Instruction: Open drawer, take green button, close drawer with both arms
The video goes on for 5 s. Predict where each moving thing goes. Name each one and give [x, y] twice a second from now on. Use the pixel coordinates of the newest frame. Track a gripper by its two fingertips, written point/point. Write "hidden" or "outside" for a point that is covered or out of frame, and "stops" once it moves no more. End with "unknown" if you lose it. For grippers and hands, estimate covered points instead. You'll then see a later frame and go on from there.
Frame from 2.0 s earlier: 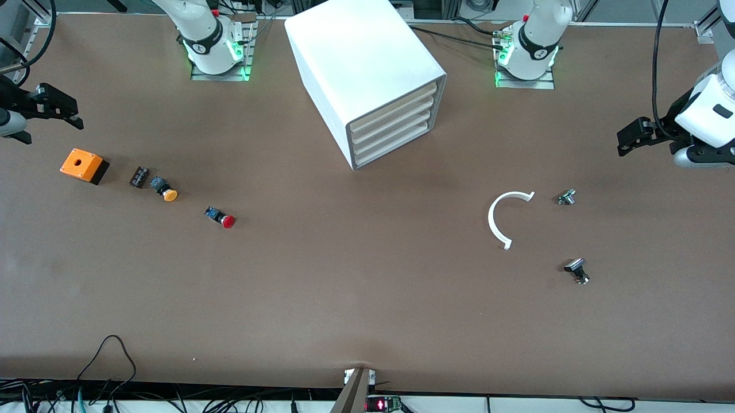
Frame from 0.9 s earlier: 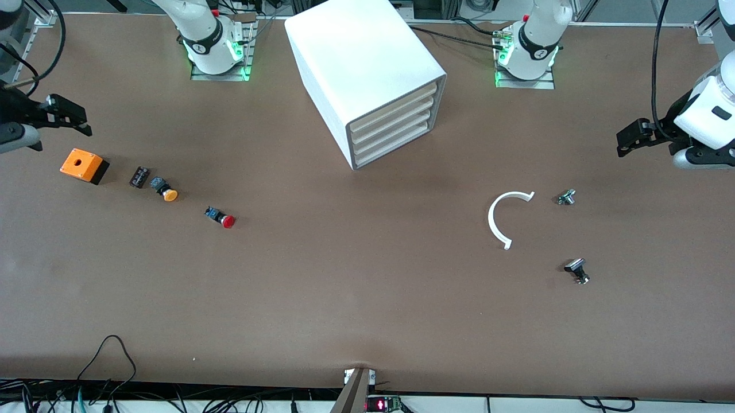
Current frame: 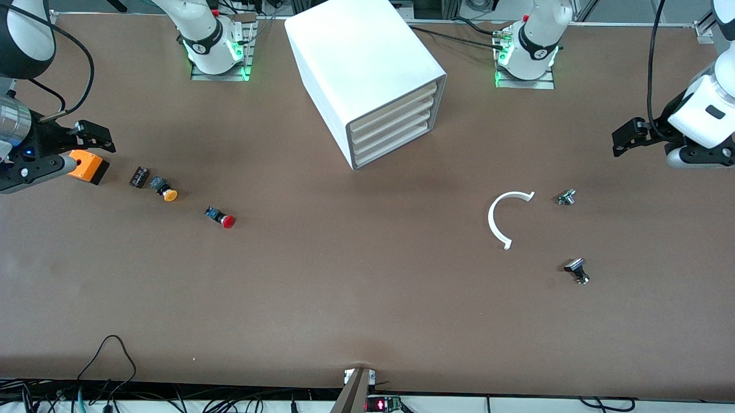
white drawer: [374, 107] [374, 107] [374, 107] [374, 107] [374, 107] [374, 107] [374, 107] [374, 107] [374, 107] [377, 110] [393, 133]
robot's left gripper: [616, 152]/[664, 152] [598, 137]/[644, 138] [536, 139]/[575, 146] [469, 149]/[498, 154] [426, 146]/[451, 151] [409, 143]/[429, 151] [398, 130]/[416, 139] [394, 123]/[408, 129] [398, 124]/[404, 127] [400, 126]/[406, 129] [419, 152]/[424, 154]
robot's right gripper: [71, 163]/[111, 149] [73, 165]/[113, 149] [84, 169]/[124, 150] [114, 172]/[149, 150] [151, 187]/[183, 165] [200, 204]/[230, 178] [212, 218]/[239, 189] [221, 218]/[248, 188] [221, 219]/[248, 189] [225, 220]/[251, 189] [255, 226]/[279, 195]

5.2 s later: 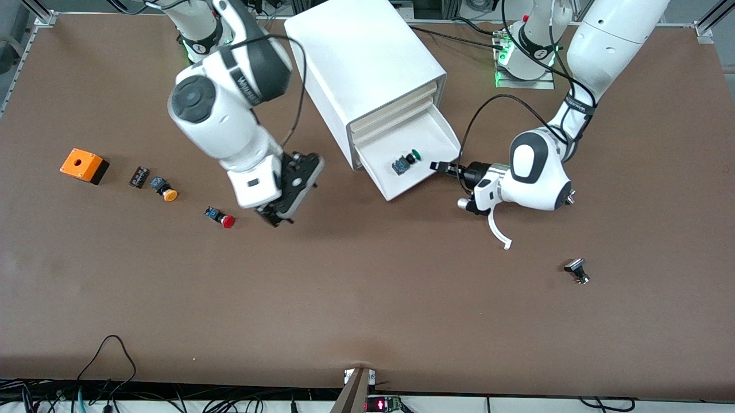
robot's left gripper: [430, 166]/[435, 167] [438, 178]/[445, 181] [451, 187]/[469, 194] [519, 182]/[546, 193] [578, 167]/[617, 180] [613, 151]/[656, 155] [622, 154]/[666, 153] [646, 160]/[691, 156] stops
robot's right gripper: [289, 221]/[311, 188] [342, 201]/[353, 167] [392, 172]/[392, 141] [406, 163]/[399, 134] [402, 170]/[394, 141] [412, 173]/[403, 144] [411, 179]/[401, 150] [408, 182]/[397, 154] [412, 189]/[400, 163] [410, 194]/[398, 168] [407, 188]/[401, 175]

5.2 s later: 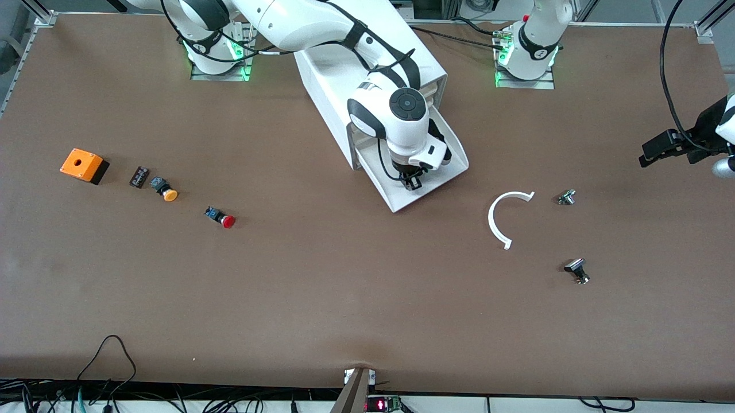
green push button: [412, 173] [421, 170] [423, 173] [412, 187] [372, 218] [339, 233] hidden hidden hidden hidden [195, 245]
robot's left gripper: [642, 163]/[687, 160] [642, 163]/[687, 160] [642, 163]/[687, 160] [642, 163]/[687, 160] [642, 163]/[687, 160] [642, 163]/[687, 160] [642, 162]/[687, 159] [638, 162]/[683, 160] [638, 162]/[683, 160] [627, 169]/[670, 167] [622, 170]/[665, 168]
robot's right gripper: [407, 187]/[402, 175] [414, 182]/[411, 169] [415, 183]/[414, 170] [398, 196]/[403, 182] [356, 215]/[369, 204] [318, 228]/[335, 224] [305, 223]/[321, 221] [275, 224]/[290, 222] [228, 227]/[244, 222] [202, 236]/[216, 229] [184, 243]/[196, 234]

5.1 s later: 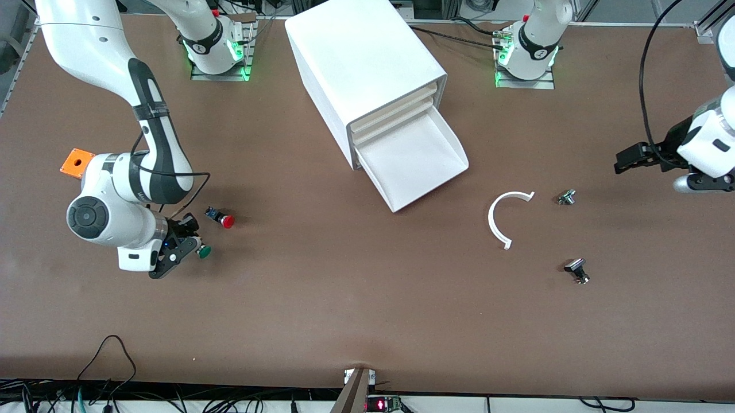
white drawer: [409, 156] [409, 156] [409, 156] [409, 156] [409, 156] [407, 153] [400, 143] [392, 133] [387, 124] [381, 117] [376, 109]
robot's left gripper: [617, 170]/[660, 168] [568, 178]/[606, 169] [513, 194]/[546, 180] [475, 204]/[502, 187] [444, 210]/[469, 194] [429, 212]/[452, 196] [423, 202]/[446, 186] [413, 185]/[437, 169] [395, 156]/[420, 141] [388, 142]/[412, 127] [415, 180]/[438, 162]
robot's right gripper: [180, 244]/[192, 234] [175, 250]/[184, 238] [172, 253]/[180, 239] [166, 262]/[182, 234] [162, 260]/[186, 232] [199, 231]/[232, 214] [113, 220]/[155, 210] [46, 189]/[93, 179] [25, 175]/[72, 163] [31, 159]/[77, 150] [26, 160]/[74, 152]

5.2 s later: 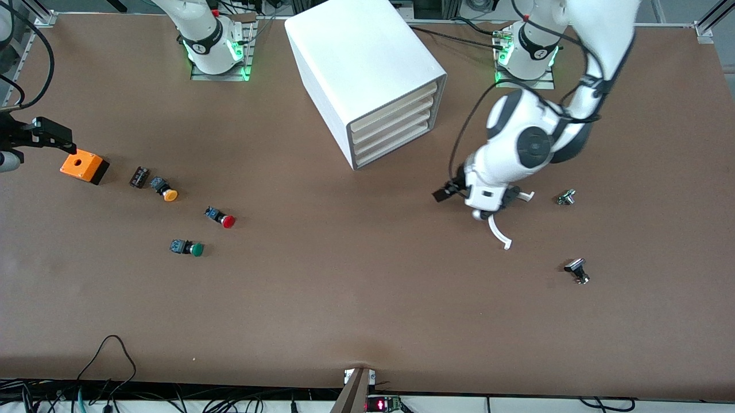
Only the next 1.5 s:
robot's left gripper: [437, 194]/[462, 178] [522, 176]/[560, 172] [596, 137]/[643, 136] [604, 151]/[652, 150]
robot's right gripper: [25, 158]/[73, 150] [22, 136]/[70, 130] [37, 142]/[84, 135] [61, 145]/[106, 134]

